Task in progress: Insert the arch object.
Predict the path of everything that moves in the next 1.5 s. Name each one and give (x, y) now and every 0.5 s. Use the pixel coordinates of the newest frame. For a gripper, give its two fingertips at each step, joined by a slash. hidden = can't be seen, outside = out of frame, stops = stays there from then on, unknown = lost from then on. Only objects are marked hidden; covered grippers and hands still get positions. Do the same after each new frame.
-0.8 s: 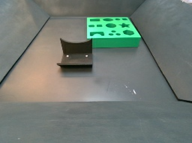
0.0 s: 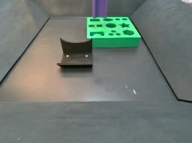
purple arch peg: (100, 7) (101, 13) (98, 17) (96, 21)
robot gripper: outside (92, 7)/(110, 7) (89, 9)/(108, 9) (87, 16)/(104, 15)

